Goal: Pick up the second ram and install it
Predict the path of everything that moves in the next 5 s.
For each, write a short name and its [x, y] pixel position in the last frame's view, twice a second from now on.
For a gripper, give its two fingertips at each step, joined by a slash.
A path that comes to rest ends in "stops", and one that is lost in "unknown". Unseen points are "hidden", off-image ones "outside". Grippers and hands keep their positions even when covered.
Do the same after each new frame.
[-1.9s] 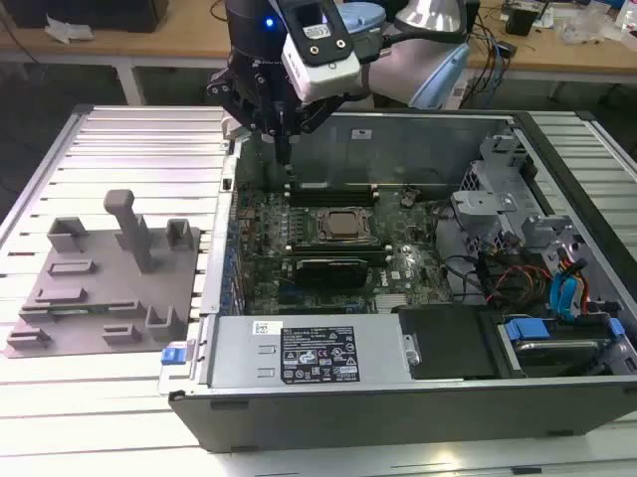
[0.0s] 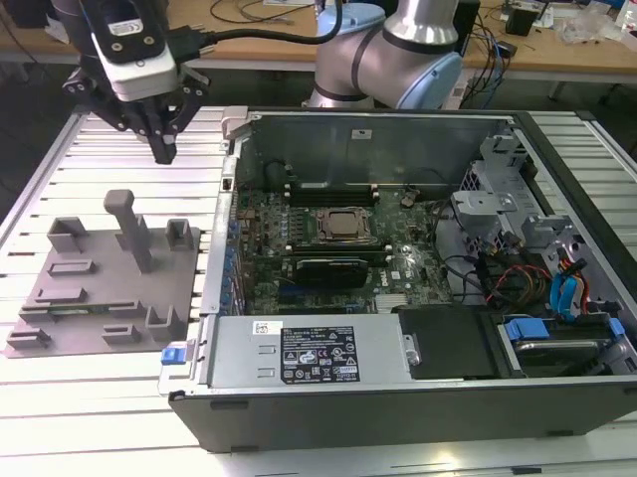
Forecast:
gripper: [166, 163]/[166, 163] [144, 163]/[144, 163] [126, 163]/[126, 163] [102, 165]/[102, 165] [80, 172]/[80, 172] [52, 179]/[52, 179] [22, 181]/[22, 181] stops

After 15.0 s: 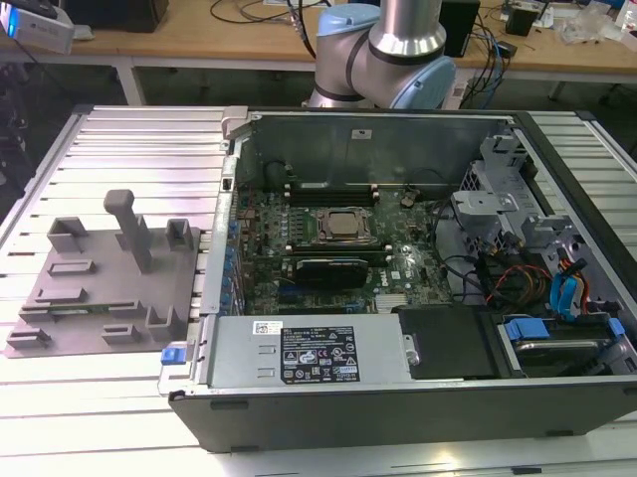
gripper: [13, 187]/[9, 193] [16, 182]/[7, 199] [20, 189]/[11, 206] [27, 201]/[18, 218] [32, 209]/[24, 226] [36, 217]/[28, 234] [38, 221]/[30, 238] [42, 228]/[35, 245] [46, 235]/[39, 252] [48, 244]/[42, 261] [50, 254]/[43, 271]

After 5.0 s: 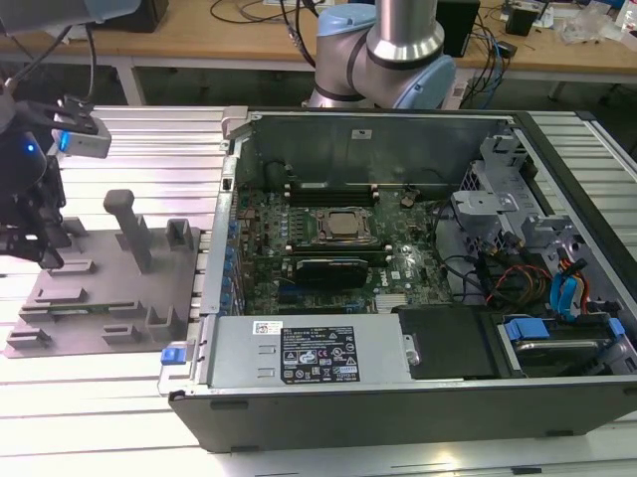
gripper: [50, 254]/[43, 271] [52, 261]/[46, 278] [53, 265]/[47, 283] [55, 271]/[49, 288] [57, 276]/[51, 293] [58, 280]/[53, 297] [60, 288]/[55, 306] [65, 302]/[60, 320] [70, 311]/[64, 329] [68, 319]/[67, 321] [68, 320]/[67, 321]

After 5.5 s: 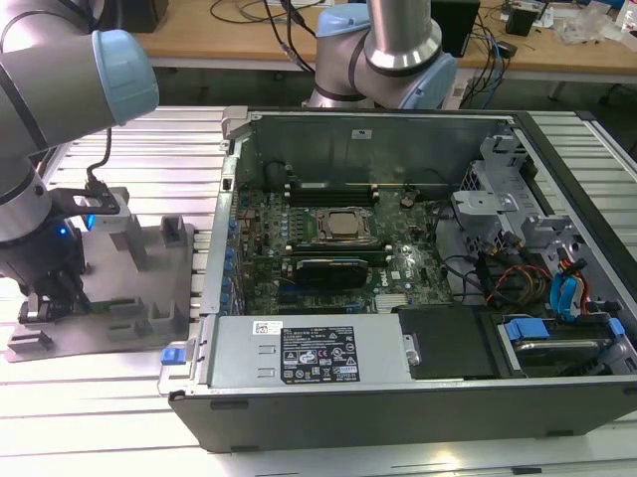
green RAM stick: [80, 309] [79, 309] [79, 309] [78, 308] [77, 307] [74, 303] [71, 299] [68, 295] [64, 290] [61, 285] [59, 281]
gripper: [68, 320]/[67, 321] [68, 319]/[68, 320] [68, 319]/[68, 320] [68, 319]/[67, 320] [67, 319]/[67, 320] [65, 316]/[65, 317] [62, 311]/[62, 312] [58, 306]/[58, 307] [54, 300]/[54, 301] [51, 295]/[51, 296] [46, 289]/[46, 290]

